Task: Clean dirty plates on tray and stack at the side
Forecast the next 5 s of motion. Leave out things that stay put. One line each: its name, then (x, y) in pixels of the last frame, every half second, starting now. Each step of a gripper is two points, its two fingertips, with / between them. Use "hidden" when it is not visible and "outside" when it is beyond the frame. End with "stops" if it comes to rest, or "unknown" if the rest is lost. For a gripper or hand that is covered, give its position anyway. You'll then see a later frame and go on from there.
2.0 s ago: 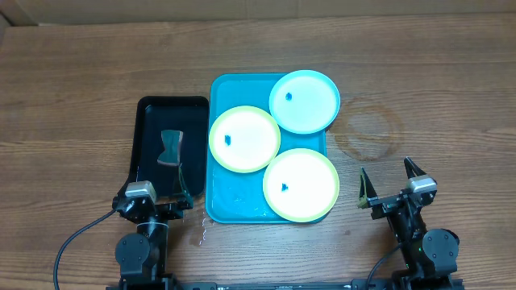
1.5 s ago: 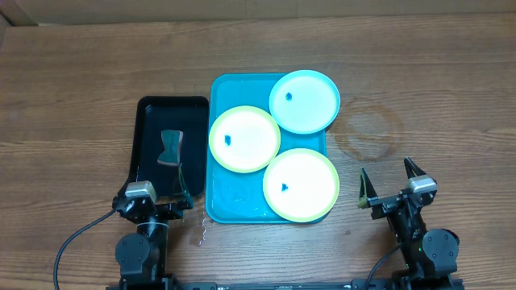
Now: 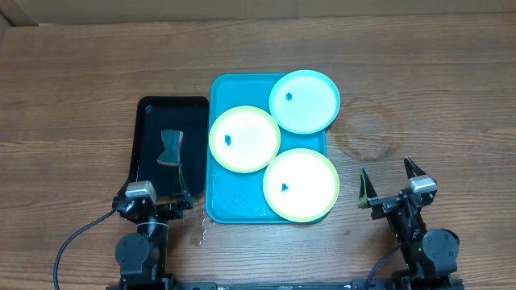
robot's left gripper: (136, 173)/(177, 168) (137, 173)/(178, 168) (139, 172)/(180, 168) (139, 172)/(180, 168) (137, 164)/(181, 167) (127, 152)/(178, 157) (145, 150)/(190, 148) (178, 156)/(178, 156) (175, 159)/(175, 159) (162, 162)/(190, 157) (161, 159)/(192, 153)
robot's right gripper: (362, 169)/(404, 159) (362, 169)/(404, 159) (362, 168)/(404, 160) (362, 168)/(404, 160) (366, 167)/(409, 158) (382, 151)/(431, 140) (334, 135)/(368, 132) (321, 139)/(323, 140) (298, 134)/(319, 137) (303, 134)/(303, 134) (284, 142)/(290, 143)

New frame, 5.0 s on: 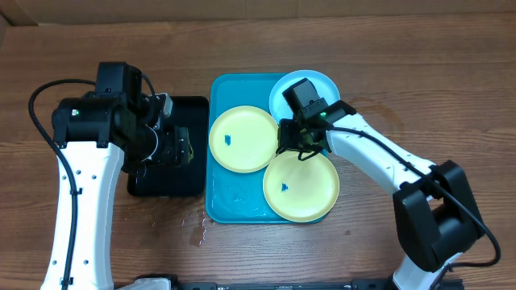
robot's left gripper: (161, 159)/(192, 153) (162, 159)/(192, 154) (162, 158)/(192, 153) (158, 156)/(189, 150) (159, 153)/(186, 148) (160, 152)/(188, 146) (157, 139)/(179, 134) (167, 145)/(179, 143) (168, 147)/(179, 146) (165, 148)/(176, 147) (173, 150)/(173, 150)

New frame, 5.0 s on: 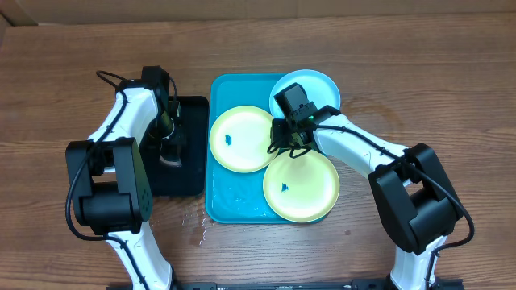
green sponge: (171, 148) (157, 126) (155, 123) (175, 129) (179, 124) (185, 126) (219, 122) (231, 119) (232, 120) (231, 126) (228, 139)
robot's left gripper: (173, 150)/(173, 150) (158, 129)/(158, 129) (152, 126)/(152, 126) (175, 133)/(175, 133) (177, 127)/(177, 127) (182, 126)/(182, 126) (216, 119)/(216, 119) (229, 121)/(229, 121) (229, 122)/(229, 122) (227, 127)/(228, 127) (226, 143)/(226, 143)

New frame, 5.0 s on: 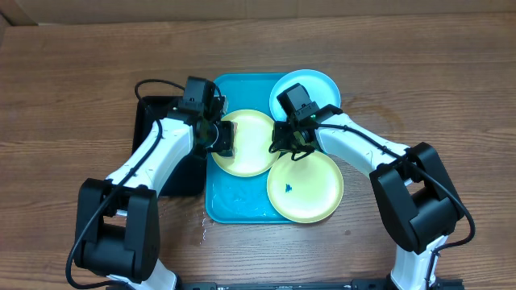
green sponge: (227, 139) (234, 132) (240, 125) (232, 142) (246, 123) (243, 141) (241, 127) (244, 125) (248, 129) (239, 126) (245, 145)
robot's left gripper: (226, 142)/(226, 142) (230, 147)/(230, 147) (240, 128)/(240, 128) (233, 146)/(234, 146) (246, 125)/(246, 125) (242, 149)/(242, 149) (245, 134)/(245, 134) (235, 142)/(235, 142) (252, 144)/(253, 144) (239, 129)/(239, 129) (250, 150)/(250, 150)

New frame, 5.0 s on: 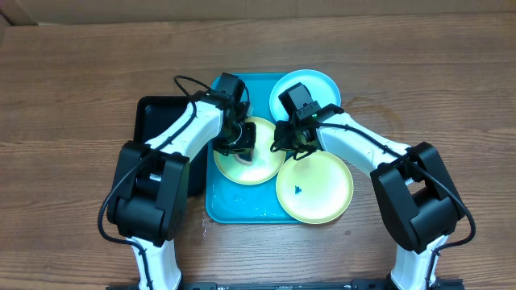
green sponge: (245, 145) (239, 128) (235, 151) (246, 134) (245, 133) (244, 132) (241, 152) (224, 122) (177, 159) stops
yellow plate: (249, 151) (250, 151) (251, 152) (251, 152) (251, 153) (251, 153) (251, 154) (251, 155) (251, 155) (247, 150) (236, 119)
robot's left gripper: (250, 150)/(250, 150) (238, 131)/(238, 131) (240, 155)/(240, 155) (245, 136)/(245, 136) (254, 158)/(254, 158) (242, 136)/(243, 136) (239, 160)/(239, 160) (217, 123)/(218, 123) (176, 158)/(181, 157) (149, 126)/(173, 116) (117, 130)/(160, 113)
robot's right gripper: (282, 143)/(284, 144) (281, 143)/(285, 144) (281, 143)/(285, 144) (281, 143)/(285, 144) (281, 143)/(285, 143) (281, 143)/(285, 144) (281, 143)/(285, 143) (280, 145)/(288, 146) (279, 149)/(287, 150) (282, 152)/(283, 152) (278, 113)/(278, 113)

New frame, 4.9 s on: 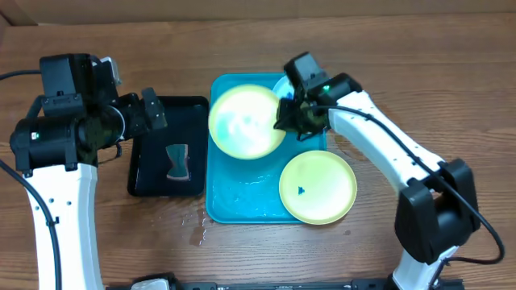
yellow plate: (247, 122) (193, 110) (167, 89) (152, 73) (152, 65) (233, 73) (343, 88) (387, 113) (375, 121) stops
robot's left gripper: (119, 125)/(162, 108) (111, 142)/(156, 124) stops
robot's right gripper: (284, 124)/(284, 124) (235, 112)/(235, 112) (215, 97)/(215, 97) (203, 66)/(203, 66) (203, 65)/(203, 65) (247, 95)/(248, 95) (394, 98)/(394, 98) (413, 144)/(413, 144) (388, 130)/(419, 152) stops

